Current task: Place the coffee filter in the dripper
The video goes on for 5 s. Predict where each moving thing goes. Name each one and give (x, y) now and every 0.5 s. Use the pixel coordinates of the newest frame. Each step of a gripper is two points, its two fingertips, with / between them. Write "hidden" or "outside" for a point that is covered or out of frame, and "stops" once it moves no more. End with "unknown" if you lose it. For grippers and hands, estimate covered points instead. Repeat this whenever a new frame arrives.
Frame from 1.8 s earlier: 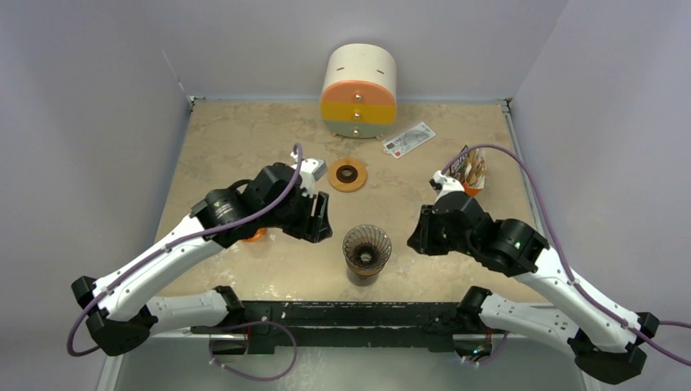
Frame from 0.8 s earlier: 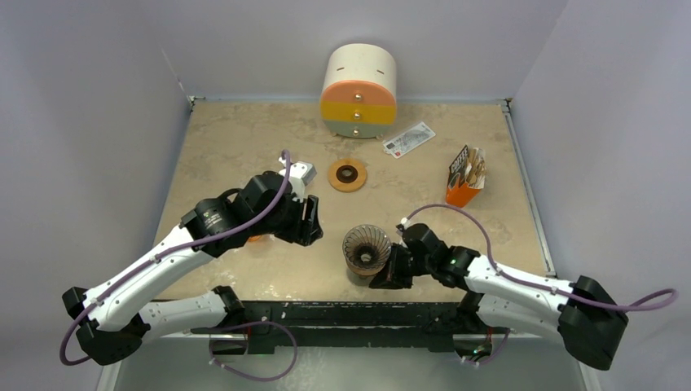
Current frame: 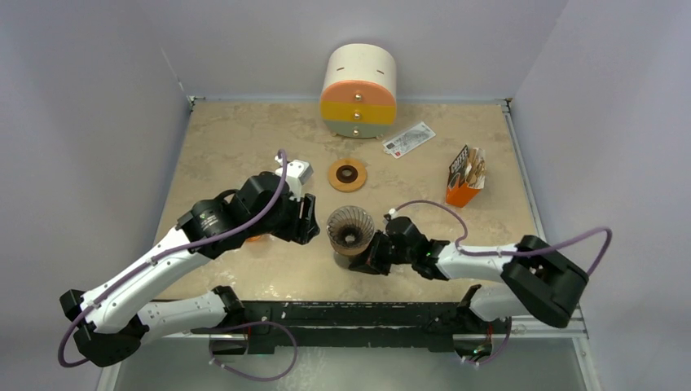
ribbed glass dripper: (350, 235) (342, 225) (334, 224) stops
robot's left gripper: (301, 224)/(318, 230) (296, 220)/(314, 227) (288, 195)/(307, 204) (281, 188)/(301, 198) (272, 190)/(293, 199) stops
robot's right gripper: (350, 267)/(350, 267) (344, 255)/(344, 255) (380, 213)/(381, 213) (421, 176)/(426, 177) (452, 153)/(460, 153) (466, 152)/(473, 153) (469, 147)/(476, 148) stops

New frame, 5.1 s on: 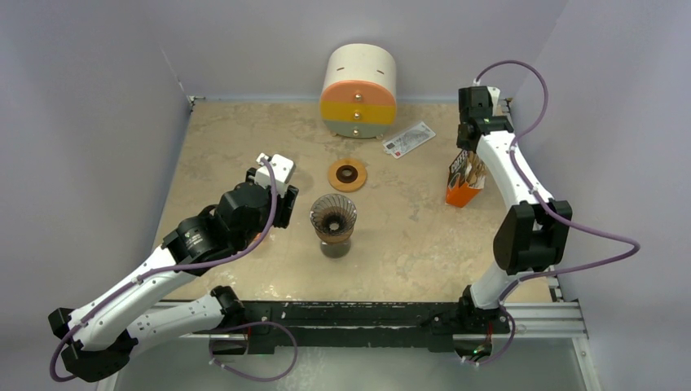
brown paper coffee filter: (468, 170) (468, 170) (468, 170) (468, 170) (468, 170) (468, 163) (468, 147) (428, 142) (400, 146) (376, 154) (354, 166)
robot's left gripper: (272, 189)/(292, 199) (272, 189)/(292, 199) (272, 189)/(292, 199) (272, 189)/(292, 199) (272, 189)/(292, 199) (272, 189)/(292, 199) (272, 189)/(292, 199) (279, 188)/(305, 200) (315, 195)/(336, 211) (345, 191)/(352, 213) (364, 185)/(361, 209)
robot's right gripper: (472, 145)/(478, 146) (472, 147)/(478, 148) (470, 151)/(475, 152) (472, 151)/(473, 152) (473, 151)/(473, 151) (482, 132)/(482, 132) (481, 121)/(481, 121) (445, 123)/(445, 123) (419, 135)/(419, 135) (405, 151)/(405, 151) (389, 153)/(389, 153)

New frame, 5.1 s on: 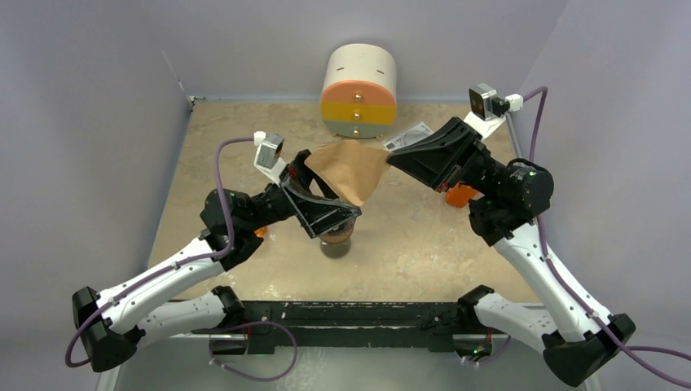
brown paper coffee filter: (348, 170) (354, 173) (357, 178) (348, 189) (340, 185) (332, 176) (323, 168) (326, 165) (332, 163) (345, 160) (346, 145)
robot's left gripper: (364, 183)/(360, 207) (359, 193)/(358, 196) (356, 195)/(356, 196) (337, 198)/(337, 199) (319, 182)/(320, 183) (312, 162)/(313, 163) (307, 158)/(308, 159) (314, 169)/(314, 170) (306, 175)/(314, 188) (299, 175)/(310, 194) (326, 162)/(338, 173)
robot's right gripper: (389, 154)/(389, 154) (400, 159)/(400, 159) (400, 170)/(398, 164) (397, 178)/(402, 161) (375, 174)/(381, 169) (358, 172)/(359, 179) (341, 153)/(341, 164) (330, 153)/(330, 153) (340, 155)/(340, 155) (353, 151)/(353, 151) (344, 141)/(344, 141)

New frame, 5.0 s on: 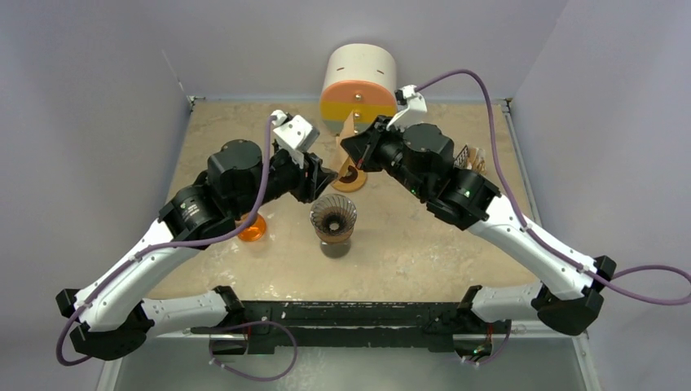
brown paper coffee filter: (347, 144) (344, 144) (341, 144) (339, 144) (337, 145) (337, 145) (335, 151) (332, 165) (329, 178) (327, 186) (316, 208)
robot's left gripper: (325, 162)/(337, 173) (323, 162)/(335, 170) (323, 164)/(336, 171) (321, 163)/(332, 169) (327, 158)/(332, 160) (328, 157)/(330, 158) (324, 160)/(326, 161) (326, 172)/(327, 173) (325, 177)/(326, 178) stops
robot's right gripper: (344, 141)/(344, 141) (339, 144)/(339, 144) (336, 142)/(336, 142) (334, 141)/(334, 141) (330, 142)/(330, 142) (329, 141)/(329, 141) (327, 147)/(338, 147) (337, 156)/(347, 156) (333, 173)/(340, 172) (332, 174)/(339, 174) (326, 178)/(332, 179)

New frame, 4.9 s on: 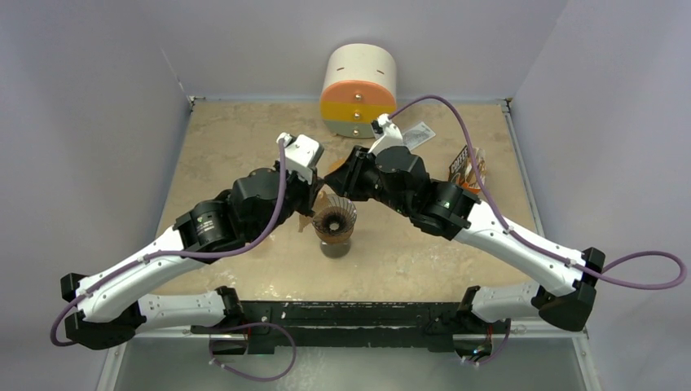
brown paper coffee filter: (314, 207) (325, 212) (324, 212) (324, 211) (322, 209) (321, 206) (325, 209) (331, 228) (329, 241) (331, 230) (330, 229)
robot's left gripper: (323, 179)/(324, 180) (322, 180)/(323, 181) (294, 181)/(316, 191) (296, 193)/(317, 198) (306, 197)/(317, 198) (317, 196)/(318, 197) (324, 191)/(325, 192) (325, 226)/(324, 227) (326, 233)/(325, 235) (326, 225)/(326, 227) (324, 225)/(323, 227)
robot's right gripper: (326, 178)/(332, 178) (326, 185)/(331, 185) (342, 186)/(352, 186) (359, 192)/(369, 191) (364, 193)/(375, 193) (364, 194)/(375, 194) (361, 199)/(373, 192) (376, 221)/(381, 206) (356, 236)/(357, 220) (342, 236)/(342, 219) (339, 232)/(340, 216)

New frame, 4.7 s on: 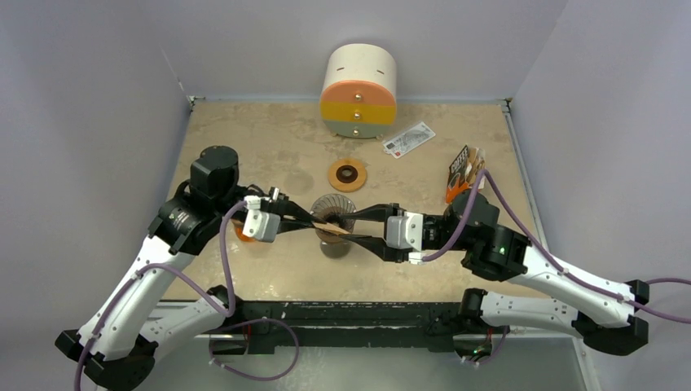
brown paper coffee filter: (330, 229) (329, 229) (329, 227) (330, 226) (330, 227) (330, 226) (330, 227) (329, 230) (329, 232) (327, 227) (336, 205)
robot's left gripper: (326, 224)/(325, 226) (323, 225)/(323, 227) (324, 221)/(324, 223) (324, 222)/(324, 224) (324, 222)/(324, 224) (324, 222)/(324, 224) (324, 223)/(324, 225) (323, 227)/(323, 229) (324, 230)/(323, 232) (322, 223)/(321, 231) (310, 191)/(313, 203)
robot's right gripper: (338, 234)/(338, 217) (342, 231)/(343, 216) (339, 234)/(340, 218) (341, 230)/(342, 215) (344, 230)/(346, 214) (340, 231)/(341, 215) (334, 229)/(336, 217) (331, 229)/(332, 218) (327, 227)/(328, 222) (327, 224)/(327, 224) (339, 201)/(339, 201)

